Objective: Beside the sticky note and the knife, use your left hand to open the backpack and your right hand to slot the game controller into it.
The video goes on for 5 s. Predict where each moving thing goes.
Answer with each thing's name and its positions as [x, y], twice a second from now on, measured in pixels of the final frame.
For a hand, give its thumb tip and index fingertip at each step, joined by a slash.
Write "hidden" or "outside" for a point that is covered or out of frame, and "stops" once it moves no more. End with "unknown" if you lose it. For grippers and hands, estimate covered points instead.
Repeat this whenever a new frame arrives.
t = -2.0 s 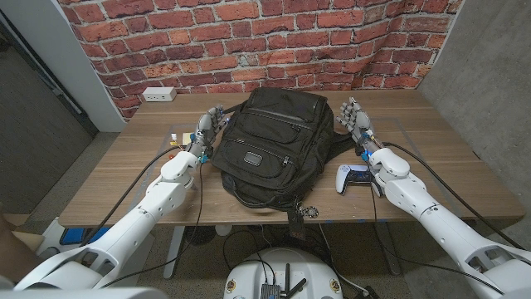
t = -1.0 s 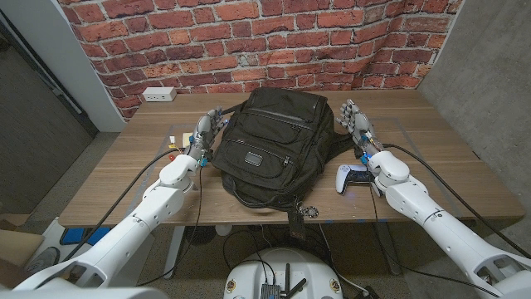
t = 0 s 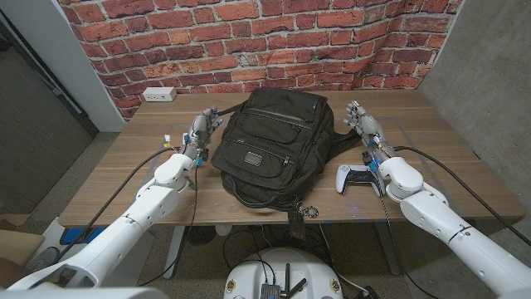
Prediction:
left robot hand: [215, 115]/[215, 108] [212, 115]/[213, 108] [208, 115]/[210, 108] [205, 115]/[206, 108] [203, 115]/[205, 107] [203, 115]/[205, 108] [204, 116]/[206, 109] stops
right robot hand: [352, 109]/[354, 101] [353, 111]/[356, 105] [355, 112]/[358, 107] [356, 113]/[359, 110] [354, 120]/[359, 114] [351, 128]/[359, 118] [349, 139]/[359, 124] [347, 148]/[356, 127] [347, 157]/[354, 133] [349, 167]/[353, 138] [352, 175]/[353, 143]

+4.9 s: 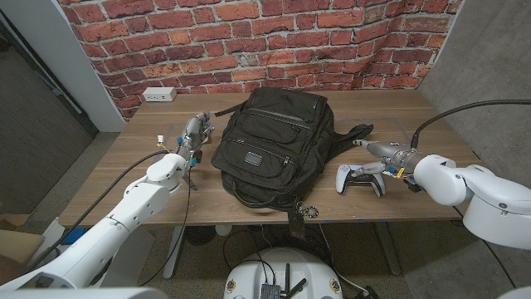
right robot hand: [351, 174]/[353, 142] [355, 179]/[354, 145] [358, 181]/[354, 148] [359, 183]/[352, 150] [359, 183]/[352, 152] [360, 184]/[351, 155] [360, 184]/[350, 157] [360, 183]/[350, 159] [360, 183]/[350, 161] stops

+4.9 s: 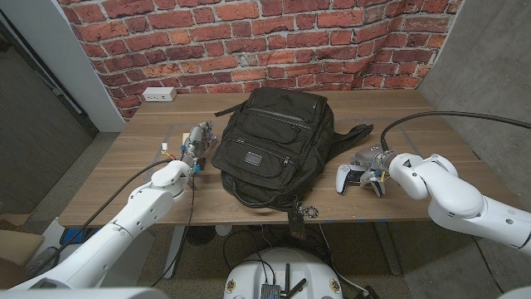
white game controller: [360, 179] [361, 179] [361, 179] [361, 178] [360, 175] [359, 172] [357, 170] [355, 169] stops
right robot hand: [362, 184]/[353, 164] [363, 184]/[353, 164] [363, 184]/[353, 164] [363, 184]/[353, 163] [363, 181]/[354, 160] [362, 178]/[354, 156] [360, 176]/[352, 153] [359, 175]/[350, 152] stops

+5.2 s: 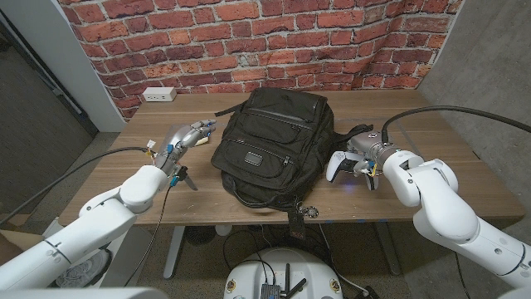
left robot hand: [212, 128]/[215, 120] [215, 130]/[217, 119] [216, 134]/[217, 119] [217, 140]/[218, 122] [218, 147]/[222, 125] [222, 154]/[229, 131] [222, 158]/[230, 136] [220, 161]/[229, 138] [218, 164]/[228, 140] [216, 168]/[227, 144] [215, 171]/[227, 149]

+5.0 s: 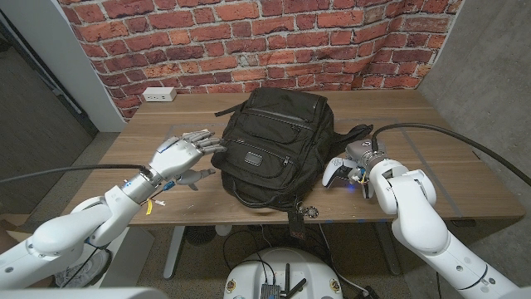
left robot hand: [215, 171]/[227, 149] [216, 174]/[228, 153] [219, 174]/[231, 154] [222, 172]/[233, 155] [222, 168]/[233, 155] [221, 164]/[232, 155] [221, 161]/[231, 155] [223, 158]/[231, 153] [225, 154]/[233, 151] [228, 150]/[235, 148] [229, 146]/[236, 144]

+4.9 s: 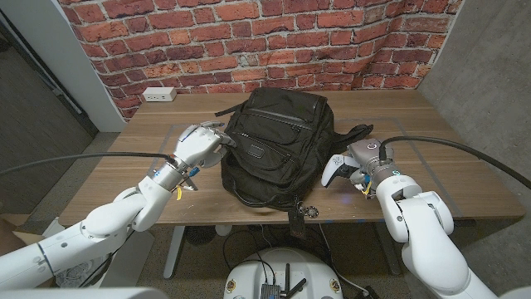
white game controller: [349, 173] [348, 173] [345, 173] [342, 173] [339, 173] [336, 174] [332, 175] [330, 177] [326, 179] [323, 180] [319, 181]
left robot hand: [229, 147]/[236, 145] [230, 143]/[237, 140] [232, 139]/[239, 135] [234, 133]/[242, 129] [236, 127]/[245, 123] [238, 120]/[247, 116] [240, 115]/[250, 111] [243, 110]/[252, 106] [245, 105]/[253, 101] [246, 100]/[254, 95] [248, 94]/[256, 90]
right robot hand: [353, 182]/[348, 154] [351, 182]/[346, 154] [349, 183]/[343, 154] [346, 183]/[340, 154] [343, 183]/[337, 154] [340, 183]/[334, 154] [337, 184]/[331, 154] [334, 186]/[328, 156] [331, 189]/[325, 158] [328, 190]/[322, 159] [324, 192]/[319, 160]

